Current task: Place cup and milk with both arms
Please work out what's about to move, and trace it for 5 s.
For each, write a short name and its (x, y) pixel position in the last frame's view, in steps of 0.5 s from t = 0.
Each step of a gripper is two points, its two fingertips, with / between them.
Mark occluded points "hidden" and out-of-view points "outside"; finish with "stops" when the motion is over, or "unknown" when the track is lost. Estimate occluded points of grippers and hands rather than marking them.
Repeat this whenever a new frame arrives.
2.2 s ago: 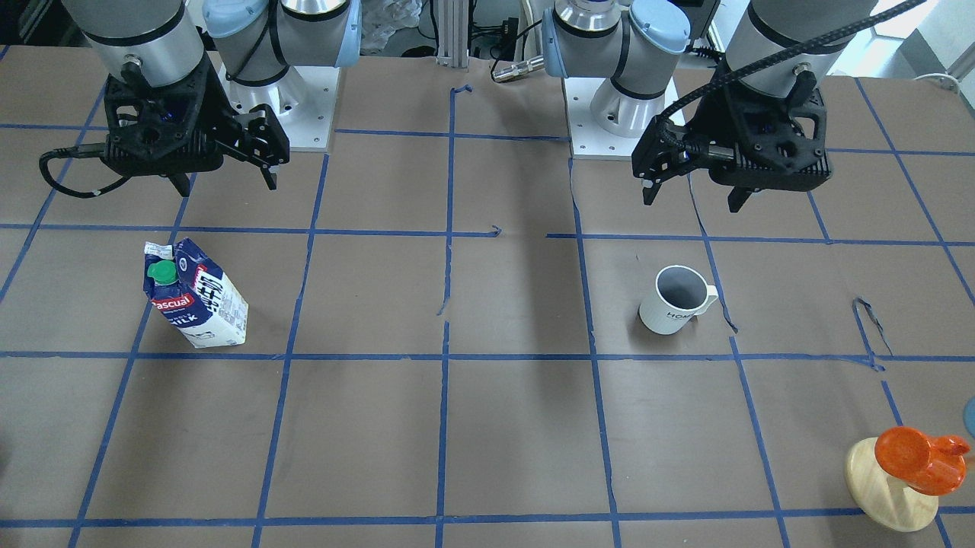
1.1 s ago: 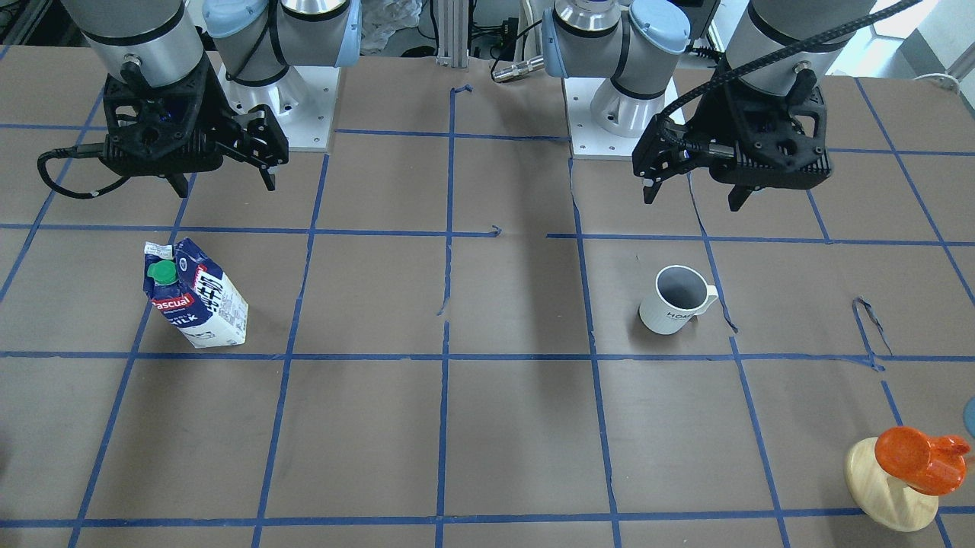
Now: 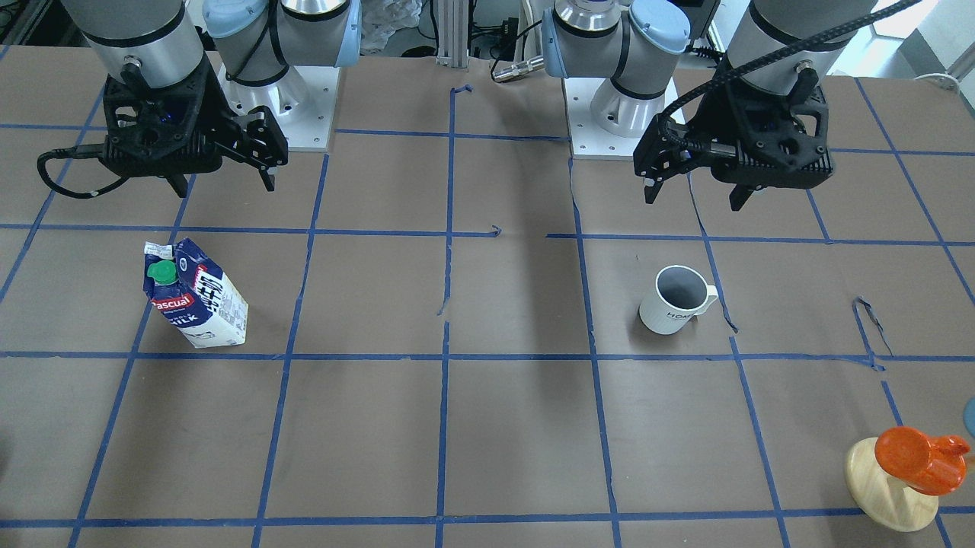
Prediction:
white mug: (675, 300) (675, 300) (675, 300) (675, 300) (675, 300) (675, 300) (675, 301) (679, 307) (683, 313) (661, 322) (623, 334)
robot's left gripper: (729, 205)/(651, 199) (728, 205)/(651, 199) (727, 205)/(650, 200) (745, 221)/(671, 218) (769, 262)/(707, 262) (752, 290)/(699, 290) (729, 285)/(690, 289) (711, 283)/(694, 290) (707, 292)/(703, 294) (712, 307)/(710, 308) (655, 319)/(653, 320)
robot's right gripper: (269, 188)/(190, 193) (269, 189)/(189, 194) (266, 190)/(187, 195) (266, 190)/(186, 195) (264, 191)/(184, 196) (257, 195)/(176, 199) (224, 202)/(143, 202) (202, 208)/(122, 205) (175, 245)/(96, 247) (196, 280)/(123, 285) (209, 280)/(140, 289)

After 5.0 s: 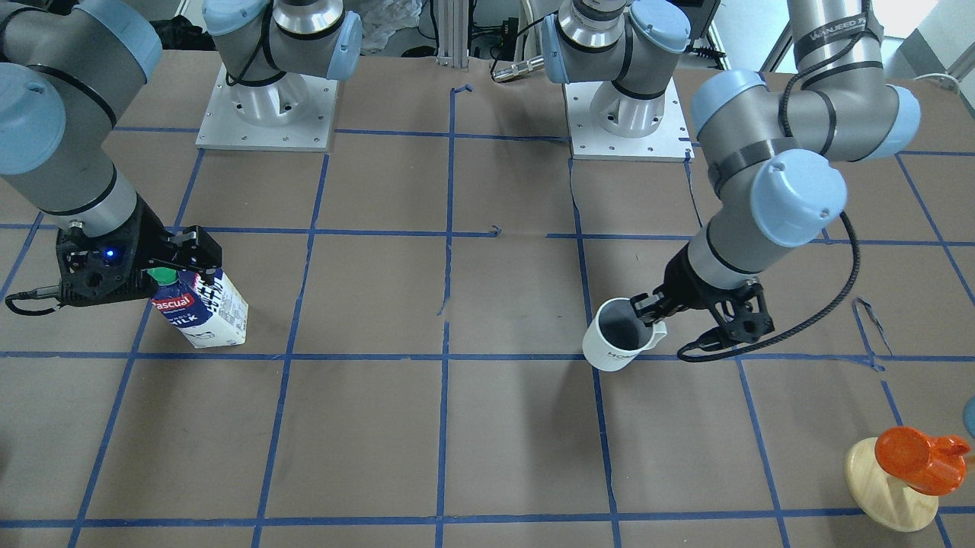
white mug: (620, 335) (552, 373) (493, 402) (453, 411) (439, 413) stops
blue and white milk carton: (197, 297) (197, 297) (194, 298) (187, 303) (191, 323) (201, 353) (218, 381) (283, 402) (347, 422) (355, 422) (355, 419)
robot's left gripper: (647, 319)/(645, 319) (558, 321)/(556, 322) (516, 393)/(514, 394) (469, 399)/(466, 400) (472, 389)/(462, 394) (520, 383)/(474, 407) (609, 336)/(545, 353) (685, 254)/(614, 259) (683, 213)/(613, 216) (682, 229)/(613, 232) (683, 229)/(614, 232)
robot's right gripper: (209, 280)/(139, 289) (198, 277)/(131, 284) (201, 277)/(140, 283) (186, 282)/(158, 285) (175, 288)/(150, 290) (172, 308)/(149, 310) (216, 360)/(192, 362) (295, 407)/(270, 406) (352, 413)/(329, 412) (361, 404)/(334, 404) (379, 395)/(341, 396)

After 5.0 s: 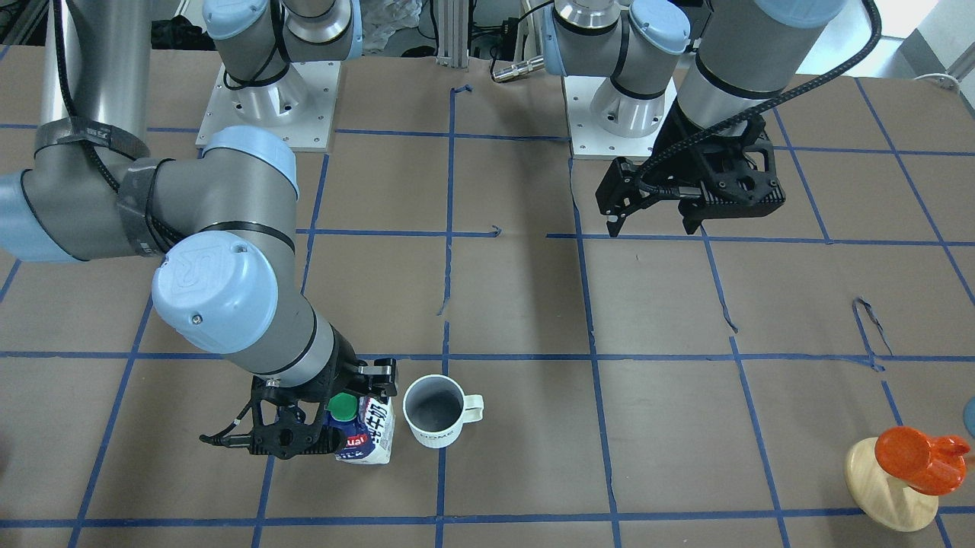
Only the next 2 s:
robot's right gripper: (379, 394)/(340, 395) (375, 355)/(302, 357) (320, 300)/(241, 301) (302, 251)/(222, 254) (274, 230)/(193, 233)

